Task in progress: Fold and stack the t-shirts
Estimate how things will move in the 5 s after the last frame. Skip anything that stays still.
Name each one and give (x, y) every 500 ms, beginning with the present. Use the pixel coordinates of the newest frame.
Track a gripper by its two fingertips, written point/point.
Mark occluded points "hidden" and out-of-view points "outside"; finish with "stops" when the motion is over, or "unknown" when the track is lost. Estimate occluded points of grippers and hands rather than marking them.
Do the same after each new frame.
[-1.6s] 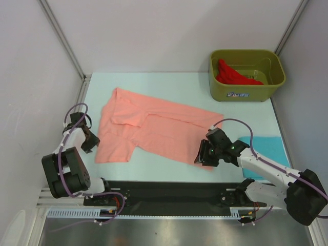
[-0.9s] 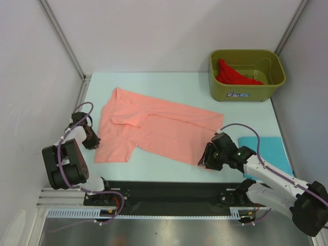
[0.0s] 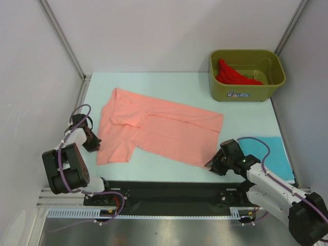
salmon pink t-shirt: (155, 128) (157, 125) (159, 122) (160, 120) stops
robot's left gripper: (98, 149)/(98, 149) (96, 146)/(96, 146) (99, 118)/(99, 118) (105, 103)/(105, 103) (110, 97)/(110, 97) (111, 96)/(111, 96) (113, 95)/(113, 95) (112, 96)/(114, 94) (103, 100)/(110, 96) (121, 117)/(126, 114) (120, 117)/(125, 114)
robot's right gripper: (206, 166)/(210, 170) (211, 167)/(211, 167) (216, 149)/(216, 149) (214, 142)/(214, 142) (216, 136)/(216, 136) (217, 133)/(217, 133) (216, 131)/(216, 131) (216, 130)/(217, 131) (218, 120)/(228, 126) (208, 128)/(216, 131) (214, 140)/(221, 143)

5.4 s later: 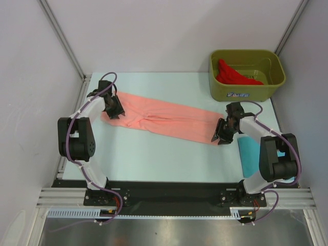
robot's left gripper: (119, 118)/(124, 115) (119, 118)/(124, 115) (119, 117)/(124, 115) (122, 117)/(126, 115) (149, 125)/(151, 125) (151, 119)/(152, 118) (154, 114)/(155, 114) (148, 116)/(152, 115) (110, 119)/(114, 116) (112, 116)/(113, 115) (110, 116)/(111, 114)
robot's right gripper: (212, 140)/(218, 143) (213, 141)/(219, 144) (215, 143)/(216, 144) (215, 149)/(218, 151) (216, 142)/(225, 146) (218, 144)/(227, 148) (217, 142)/(227, 146) (212, 136)/(213, 136) (210, 145)/(211, 146) (208, 139)/(210, 140) (209, 144)/(211, 144)

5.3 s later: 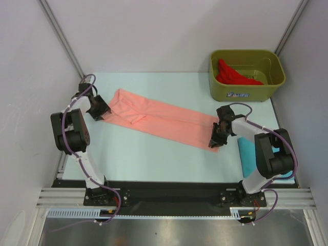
salmon pink t-shirt: (163, 120) (163, 120) (163, 120) (163, 120) (163, 120) (163, 120) (162, 119) (159, 120) (153, 128) stops
robot's left gripper: (103, 118)/(110, 113) (96, 121)/(104, 114) (100, 125)/(107, 118) (101, 120)/(105, 115) (104, 116)/(105, 114) (105, 113)/(105, 113) (106, 109)/(106, 109) (111, 99)/(111, 99) (108, 90)/(111, 84) (113, 105)/(120, 100) (150, 165)/(158, 162)
robot's right gripper: (209, 145)/(212, 146) (207, 128)/(220, 130) (207, 146)/(216, 146) (205, 150)/(215, 150) (206, 149)/(216, 148) (207, 147)/(214, 146) (206, 149)/(213, 148) (199, 156)/(199, 156) (156, 178)/(160, 176) (165, 153)/(178, 151) (193, 156)/(201, 157)

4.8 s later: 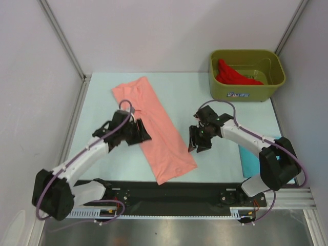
salmon pink t-shirt: (153, 130) (153, 130) (153, 130) (153, 130) (152, 130) (149, 133) (147, 135) (147, 135) (148, 134) (164, 121) (165, 121)
robot's left gripper: (142, 141)/(150, 138) (149, 174)/(156, 171) (153, 184)/(161, 179) (155, 185)/(161, 180) (158, 179)/(158, 179) (143, 188)/(143, 188) (135, 191)/(137, 189) (134, 189)/(143, 183) (137, 183)/(145, 178) (140, 181)/(149, 175) (135, 160)/(144, 156)
robot's right gripper: (188, 151)/(196, 151) (193, 158)/(201, 159) (194, 159)/(201, 160) (195, 161)/(203, 162) (193, 162)/(201, 164) (177, 142)/(187, 143) (158, 109)/(166, 109) (154, 99)/(157, 101) (159, 98)/(159, 98) (186, 91)/(186, 91) (179, 99)/(189, 100)

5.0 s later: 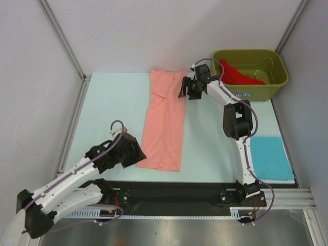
salmon pink t-shirt: (165, 121) (165, 121) (165, 121) (165, 121) (165, 121) (165, 122) (166, 124) (168, 135) (166, 122) (166, 117) (166, 115)
robot's left gripper: (136, 162)/(145, 157) (134, 157)/(142, 154) (137, 161)/(144, 159) (140, 160)/(144, 158) (140, 160)/(144, 158) (140, 160)/(142, 160) (146, 167)/(146, 167) (151, 183)/(151, 183) (147, 153)/(147, 153) (149, 127)/(149, 127) (148, 125)/(148, 125)
robot's right gripper: (179, 97)/(189, 99) (179, 154)/(185, 154) (178, 163)/(183, 165) (177, 166)/(182, 168) (177, 167)/(180, 169) (177, 167)/(179, 169) (188, 172)/(188, 172) (196, 183)/(196, 183) (189, 144)/(189, 144) (186, 121)/(186, 121) (185, 118)/(185, 118)

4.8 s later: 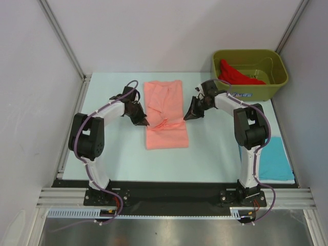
robot's left gripper: (148, 124)/(148, 124) (148, 122)/(148, 122) (147, 121)/(148, 120) (146, 117)/(151, 115) (162, 128)/(165, 127) (158, 112)/(160, 111) (155, 116)/(159, 114) (158, 143)/(161, 142) (154, 142)/(157, 140) (153, 147)/(155, 146) (151, 139)/(154, 138)
robot's right gripper: (185, 119)/(185, 119) (184, 117)/(184, 117) (184, 113)/(184, 114) (185, 116)/(193, 117) (172, 123)/(176, 124) (171, 111)/(175, 112) (176, 111)/(182, 111) (181, 143)/(181, 143) (189, 140)/(189, 140) (186, 145)/(186, 145) (186, 140)/(186, 140)

